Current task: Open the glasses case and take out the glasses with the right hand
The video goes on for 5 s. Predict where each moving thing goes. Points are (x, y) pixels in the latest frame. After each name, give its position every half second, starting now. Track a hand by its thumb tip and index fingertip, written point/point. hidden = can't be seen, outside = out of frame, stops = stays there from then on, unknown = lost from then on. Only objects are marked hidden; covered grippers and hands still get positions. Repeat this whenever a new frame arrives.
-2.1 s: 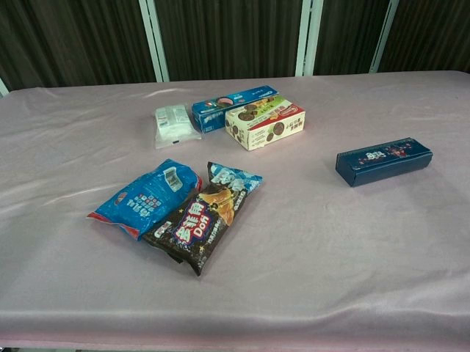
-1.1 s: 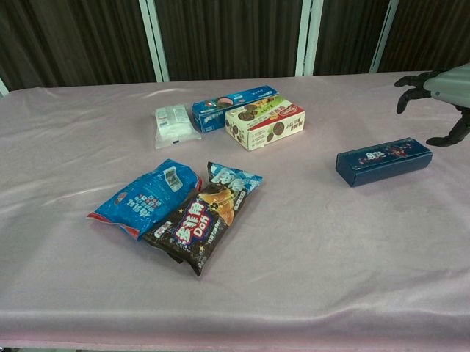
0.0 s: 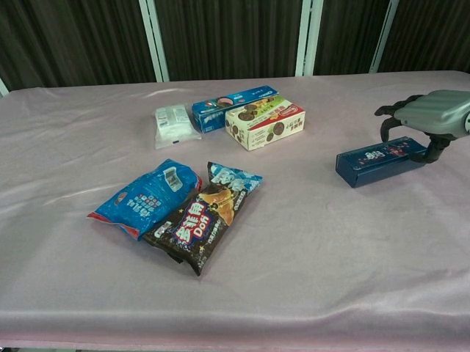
dark blue glasses case: (382, 161) (380, 161) (379, 162) (379, 164) (379, 165) (379, 165) (373, 179) (362, 203) (390, 214) (406, 204) (405, 198)
wire-frame glasses: hidden hidden hidden hidden hidden hidden hidden (375, 201) (392, 195) (392, 185) (390, 180)
right robot hand: (409, 156)/(385, 142) (405, 155)/(383, 142) (391, 132)/(380, 135) (376, 110)/(367, 111) (379, 145)/(355, 122) (374, 186)/(345, 152) (398, 223)/(361, 184) (449, 266)/(394, 220) (468, 246)/(440, 211) (463, 206)/(430, 176) (432, 180)/(403, 154)

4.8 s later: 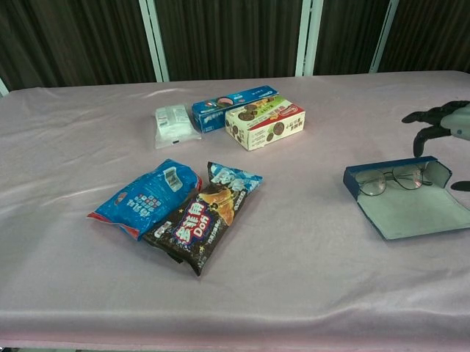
dark blue glasses case: (405, 198) (405, 198) (405, 198) (405, 198) (405, 199) (399, 189) (391, 172) (396, 178) (426, 152) (436, 155) (436, 158)
wire-frame glasses: (390, 180) (390, 180) (390, 180) (390, 180) (390, 180) (385, 168) (383, 159) (414, 212) (420, 228) stops
right robot hand: (452, 186)/(417, 155) (402, 171)/(383, 153) (394, 167)/(379, 158) (393, 171)/(380, 162) (391, 171)/(382, 163) (385, 157)/(378, 152) (380, 137)/(372, 131) (386, 145)/(379, 137) (419, 121)/(413, 113) (435, 144)/(431, 121) (436, 187)/(415, 161)

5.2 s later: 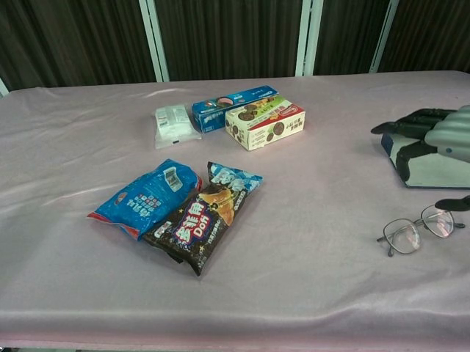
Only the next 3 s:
wire-frame glasses: (420, 230) (420, 230) (419, 230) (396, 212) (331, 181) (294, 183) (290, 186)
right robot hand: (436, 205)/(405, 180) (425, 228)/(405, 210) (419, 229)/(409, 221) (395, 208)/(392, 204) (332, 177)/(330, 175) (298, 176)/(290, 150) outside

